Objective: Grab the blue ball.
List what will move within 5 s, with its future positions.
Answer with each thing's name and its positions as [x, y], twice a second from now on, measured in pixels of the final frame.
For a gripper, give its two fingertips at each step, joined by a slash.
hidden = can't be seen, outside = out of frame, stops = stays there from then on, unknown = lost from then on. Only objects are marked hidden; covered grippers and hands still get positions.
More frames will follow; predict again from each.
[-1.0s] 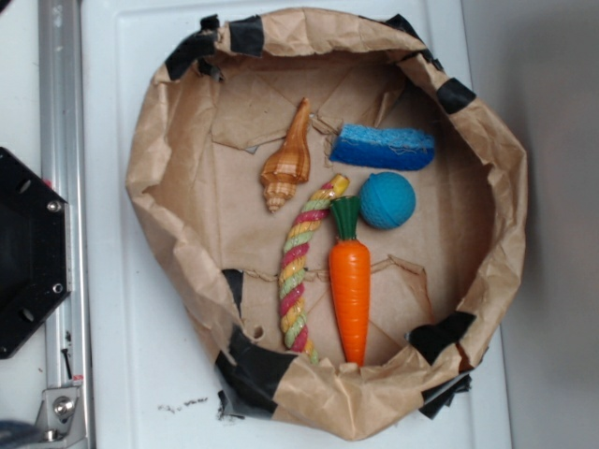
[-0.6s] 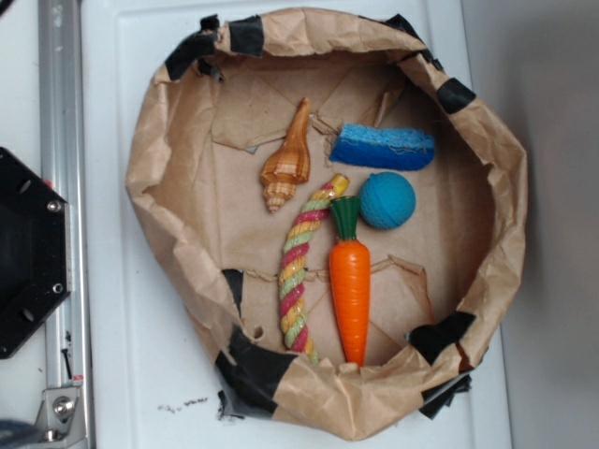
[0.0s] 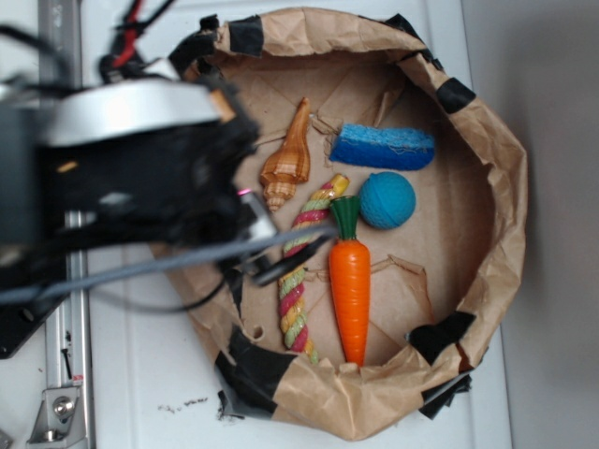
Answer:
blue ball: [387, 200] [389, 202] [399, 209] [408, 216] [402, 222] [392, 226] [381, 226] [369, 215] [360, 187] hidden hidden
orange toy carrot: [349, 279] [349, 279] [351, 279] [353, 280] [351, 282] [349, 285] [342, 286] [329, 284] [323, 285] [314, 286] [316, 287]
multicolored twisted rope: [301, 269] [301, 269] [301, 269] [301, 269] [299, 273] [296, 276] [293, 279] [292, 279] [292, 279] [286, 276] [285, 276]
blue sponge: [383, 148] [384, 150] [388, 158] [392, 167] hidden hidden hidden hidden [376, 163] [375, 155] hidden
black robot gripper: [239, 210]/[211, 140] [353, 195]/[340, 129] [380, 213]/[366, 145] [407, 230]/[393, 161] [402, 246]/[396, 173] [389, 262]/[394, 185] [372, 267]/[390, 190] [352, 252]/[383, 182] [352, 224]/[379, 159] [341, 201]/[371, 140] [359, 206]/[370, 143]

